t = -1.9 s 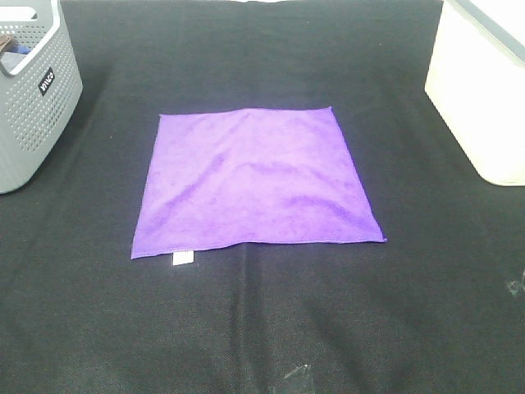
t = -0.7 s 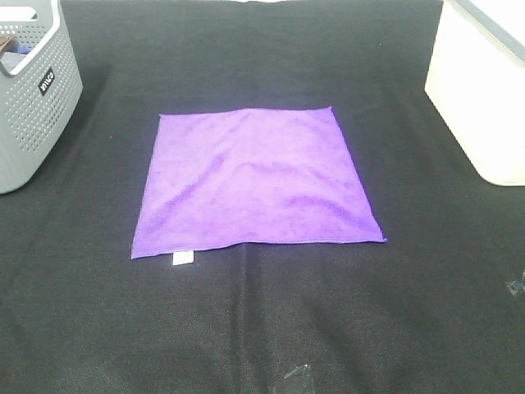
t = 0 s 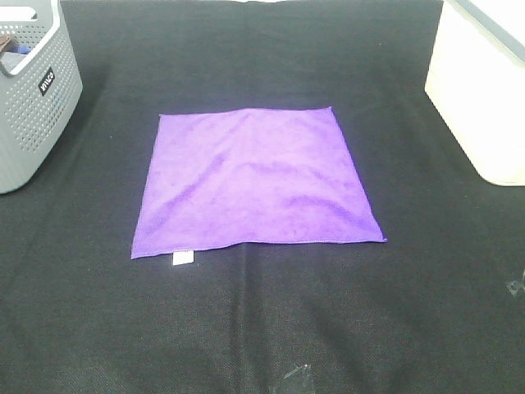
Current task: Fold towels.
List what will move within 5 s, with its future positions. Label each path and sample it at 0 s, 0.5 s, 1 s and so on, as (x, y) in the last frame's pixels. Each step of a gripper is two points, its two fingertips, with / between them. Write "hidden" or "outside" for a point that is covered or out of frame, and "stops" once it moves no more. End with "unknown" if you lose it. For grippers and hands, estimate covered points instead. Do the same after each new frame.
left gripper: outside outside outside outside outside (83, 164)/(10, 187) (114, 190)/(47, 217) (151, 209)/(89, 229) (166, 211)/(109, 229) (181, 213)/(130, 228) (189, 218)/(147, 230)
right gripper: outside outside outside outside outside (438, 135)/(491, 171) (420, 178)/(474, 200) (385, 204)/(435, 225) (368, 204)/(413, 220) (351, 204)/(392, 216) (339, 208)/(372, 216)

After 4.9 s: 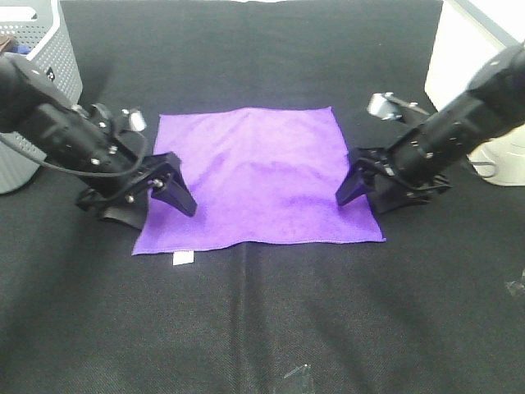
purple towel: (254, 180) (253, 184) (251, 193) (250, 183) (249, 166) (249, 150) (249, 144) (249, 148) (249, 149) (249, 149) (245, 146)
left gripper: (193, 214)/(144, 228) (179, 229)/(154, 236) (159, 245)/(155, 246) (161, 210)/(156, 212) (171, 165)/(167, 167) (179, 127)/(175, 129) (180, 114)/(175, 116) (188, 121)/(148, 119) (171, 129)/(124, 135) (175, 147)/(134, 158) (181, 138)/(149, 147)
right gripper: (339, 204)/(377, 213) (341, 220)/(361, 224) (345, 239)/(349, 240) (341, 203)/(345, 204) (335, 156)/(339, 157) (330, 118)/(334, 119) (328, 116)/(332, 117) (325, 126)/(362, 125) (335, 124)/(381, 122) (337, 126)/(384, 125) (339, 121)/(387, 120)

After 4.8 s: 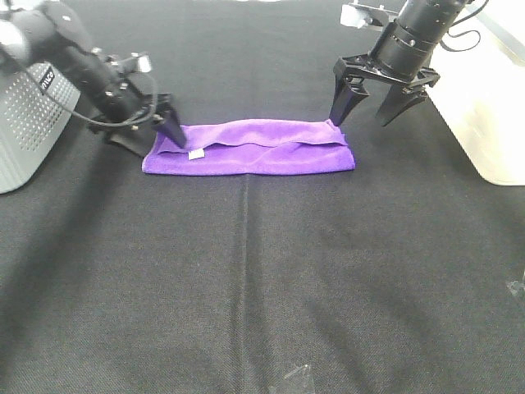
purple towel: (249, 149) (241, 141) (233, 133) (230, 127) (248, 135) (266, 142) (279, 148) stops
left gripper: (184, 146)/(148, 156) (176, 126)/(151, 133) (169, 105)/(155, 110) (172, 88)/(167, 91) (225, 85)/(208, 91) (278, 82)/(250, 90) (281, 68)/(240, 73) (173, 31)/(118, 23) outside outside outside
right gripper: (335, 125)/(382, 125) (345, 115)/(393, 112) (355, 104)/(404, 100) (365, 92)/(416, 85) (369, 78)/(422, 71) (374, 64)/(428, 57) (377, 54)/(433, 47) outside outside outside outside

